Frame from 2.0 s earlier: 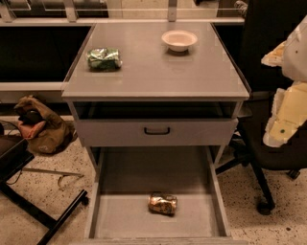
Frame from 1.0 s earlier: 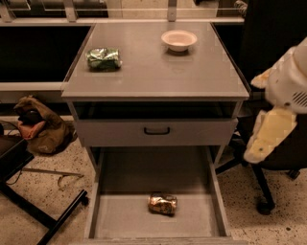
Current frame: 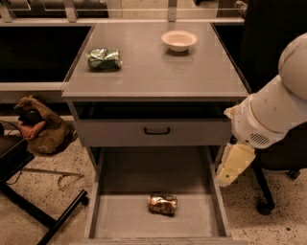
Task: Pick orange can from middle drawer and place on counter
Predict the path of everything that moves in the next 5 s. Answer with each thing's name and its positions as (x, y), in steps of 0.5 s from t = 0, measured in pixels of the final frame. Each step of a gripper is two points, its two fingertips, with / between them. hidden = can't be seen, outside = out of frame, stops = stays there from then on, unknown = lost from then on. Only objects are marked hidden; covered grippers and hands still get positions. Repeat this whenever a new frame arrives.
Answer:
robot gripper with yellow fingers: (219, 183)/(224, 112) (191, 205)/(199, 140) (171, 218)/(179, 156) (167, 219)/(175, 160) (154, 223)/(162, 171) (148, 225)/(158, 175) (141, 226)/(153, 180) (140, 223)/(154, 179) (139, 223)/(156, 180) (142, 219)/(159, 177) (145, 216)/(162, 174)

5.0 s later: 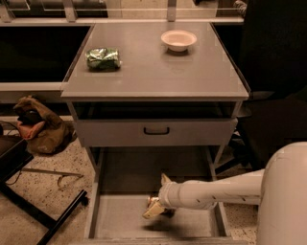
crushed orange can: (163, 204) (163, 204) (163, 204) (162, 203) (160, 201) (156, 192) (151, 170) (150, 172) (150, 168) (142, 159) (139, 150)
robot gripper with yellow fingers: (145, 216)/(162, 174) (153, 219)/(171, 177) (158, 222)/(174, 184) (159, 221)/(172, 190) (158, 212)/(168, 190) (156, 199)/(164, 183) (151, 178)/(159, 160) (151, 181)/(158, 162) (151, 177)/(158, 157) (145, 167)/(154, 147) (142, 160)/(151, 138)

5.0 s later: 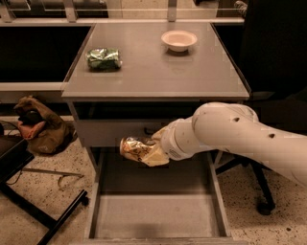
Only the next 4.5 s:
crushed orange can: (139, 150) (142, 134) (141, 114) (137, 91) (134, 68) (125, 70) (117, 72) (124, 71) stops
robot gripper with yellow fingers: (142, 160)/(151, 138) (145, 145)/(154, 123) (144, 125)/(153, 102) (141, 103)/(150, 80) (137, 80)/(147, 57) (129, 81)/(138, 59) (120, 82)/(129, 61) (126, 82)/(135, 60) stops

